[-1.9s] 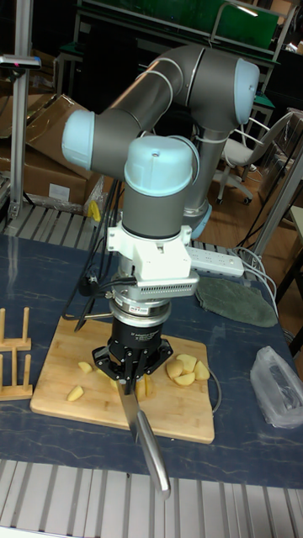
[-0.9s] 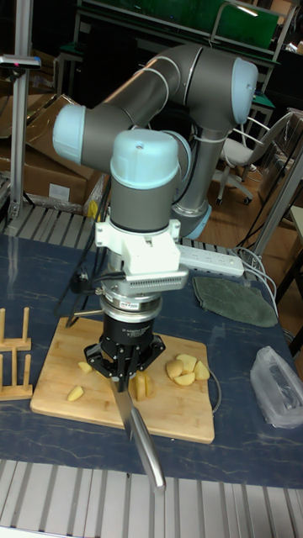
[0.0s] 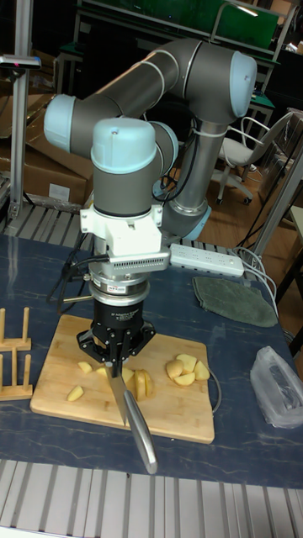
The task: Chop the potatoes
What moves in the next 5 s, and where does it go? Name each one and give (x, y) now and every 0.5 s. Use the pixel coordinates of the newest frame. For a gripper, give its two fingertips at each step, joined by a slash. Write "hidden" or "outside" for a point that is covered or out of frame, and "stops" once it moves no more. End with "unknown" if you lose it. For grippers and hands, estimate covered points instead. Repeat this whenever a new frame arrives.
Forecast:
steel cleaver: (125, 401) (125, 404) (125, 406) (126, 409) (127, 413) (125, 412) (123, 411) (128, 406) (134, 401) (139, 402) (137, 399)
small potato sliver: (102, 372) (102, 372) (102, 372) (102, 372) (101, 372) (98, 373) (94, 373) (99, 368) (107, 363) (111, 364) (106, 363)
black two-finger gripper: (114, 377)/(119, 376) (114, 380)/(119, 379) (115, 383)/(120, 382) (116, 386)/(120, 385) (116, 388)/(121, 388) (114, 388)/(119, 387) (112, 387)/(117, 386) (117, 383)/(122, 382) (124, 377)/(128, 376) (128, 378)/(133, 378) (126, 377)/(131, 376)

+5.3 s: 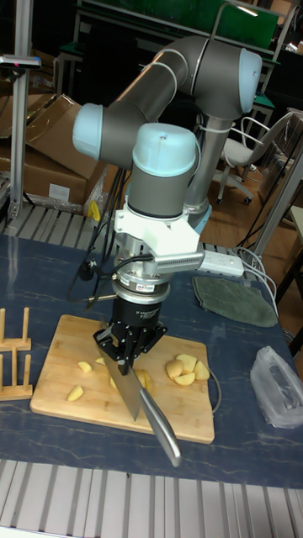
steel cleaver: (135, 394) (138, 388) (139, 389) (139, 392) (139, 396) (136, 398) (125, 393) (123, 388) (128, 382) (127, 377) (124, 375)
thick potato slice: (122, 379) (122, 379) (122, 379) (122, 379) (121, 379) (118, 379) (106, 375) (101, 374) stops
small potato sliver: (101, 361) (102, 356) (102, 358) (102, 361) (102, 363) (99, 364) (86, 360) (85, 354) (91, 346) (89, 343) (84, 344)
short potato wedge: (85, 367) (85, 367) (85, 367) (85, 367) (85, 367) (84, 367) (81, 369) stops
black two-finger gripper: (124, 374)/(128, 373) (127, 370)/(132, 368) (128, 371)/(133, 369) (128, 375)/(132, 373) (128, 378)/(132, 377) (125, 381)/(130, 379) (114, 377)/(118, 375) (112, 371)/(117, 369) (118, 364)/(123, 363) (118, 361)/(122, 359) (115, 360)/(120, 357)

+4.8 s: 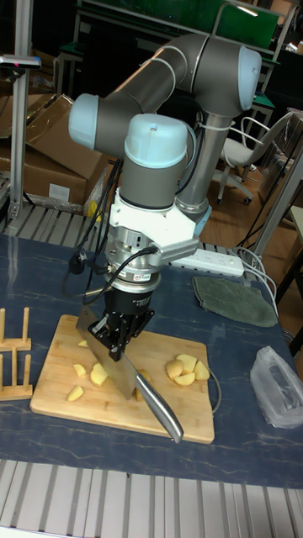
steel cleaver: (124, 375) (124, 373) (125, 371) (124, 372) (122, 374) (122, 376) (122, 377) (122, 378) (121, 378) (119, 378) (117, 378)
small potato sliver: (84, 344) (83, 343) (83, 343) (81, 345) (79, 348) (78, 350) (78, 352) (77, 354) (76, 355) (72, 359) (69, 361)
black two-finger gripper: (115, 360)/(120, 358) (115, 359)/(120, 357) (115, 358)/(120, 355) (114, 359)/(119, 357) (113, 362)/(117, 359) (113, 363)/(117, 361) (112, 365)/(117, 362) (112, 366)/(116, 364) (111, 366)/(116, 364) (108, 368)/(112, 365) (106, 368)/(110, 366)

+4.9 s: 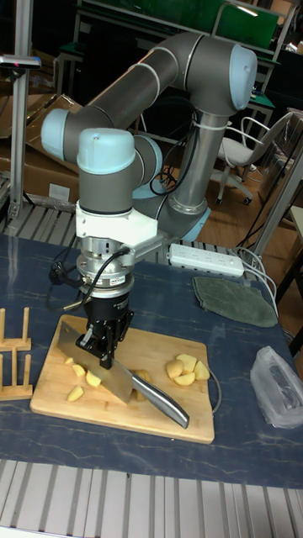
steel cleaver: (117, 378) (116, 380) (115, 380) (117, 377) (120, 374) (120, 373) (119, 374) (118, 375) (118, 374) (117, 371) (119, 368)
thick potato slice: (97, 375) (94, 378) (93, 380) (94, 379) (95, 378) (96, 377) (96, 377) (96, 376) (95, 375) (94, 372) (95, 368)
small potato sliver: (70, 361) (69, 361) (69, 360) (73, 353) (77, 346) (80, 343) (79, 344) (78, 345) (78, 343) (79, 337) (81, 332)
short potato wedge: (79, 370) (70, 375) (63, 378) stops
long potato wedge: (75, 393) (71, 395) (68, 397) stops
black two-finger gripper: (106, 368)/(110, 365) (105, 369)/(110, 366) (105, 369)/(109, 366) (107, 365)/(112, 362) (109, 360)/(114, 358) (111, 358)/(115, 356) (110, 360)/(115, 358) (110, 362)/(114, 359) (109, 361)/(114, 358) (109, 357)/(114, 355) (112, 354)/(116, 351)

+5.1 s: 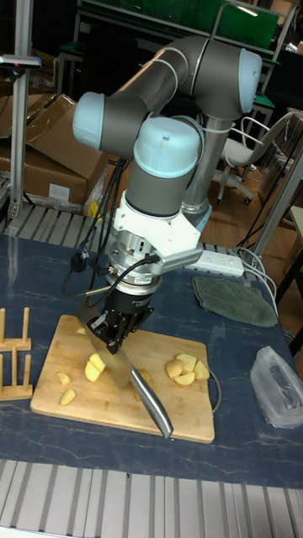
steel cleaver: (120, 367) (113, 358) (108, 351) (104, 346) (99, 341) (100, 339) (101, 336) (103, 335) (109, 340) (115, 345) (120, 350)
thick potato slice: (96, 367) (89, 357) (86, 352) (86, 353) (86, 353) (87, 353) (88, 352) stops
small potato sliver: (82, 331) (77, 320) (73, 312) (70, 307) (66, 303) (68, 301) (70, 298) (72, 297) (77, 300) (82, 303) (87, 307)
black two-finger gripper: (113, 353)/(117, 351) (107, 345)/(112, 343) (103, 339)/(107, 337) (100, 335)/(104, 333) (97, 331)/(101, 329) (97, 329)/(101, 327) (97, 326)/(102, 324) (99, 324)/(103, 322) (103, 326)/(108, 325) (108, 329)/(113, 327) (113, 332)/(118, 330)

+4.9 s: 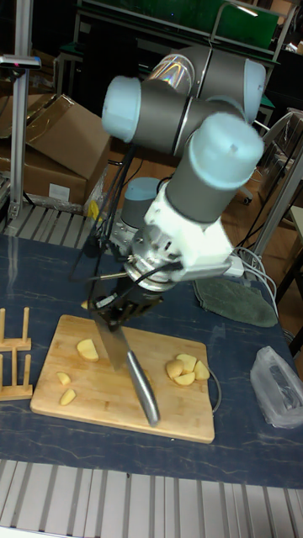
steel cleaver: (119, 349) (125, 356) (130, 364) (135, 373) (140, 387) (143, 398) (141, 399) (139, 400) (138, 400) (139, 398) (140, 396)
small potato sliver: (86, 305) (90, 317) (95, 328) (100, 340) (105, 354) (109, 366) (107, 369) (105, 371) (105, 371) (106, 370) (107, 368)
black two-finger gripper: (112, 330)/(117, 329) (116, 337)/(121, 335) (120, 344)/(124, 342) (124, 352)/(128, 350) (128, 366)/(133, 365) (132, 378)/(136, 376) (129, 380)/(134, 378) (126, 382)/(131, 380) (126, 381)/(131, 379) (127, 379)/(132, 378) (128, 378)/(133, 376)

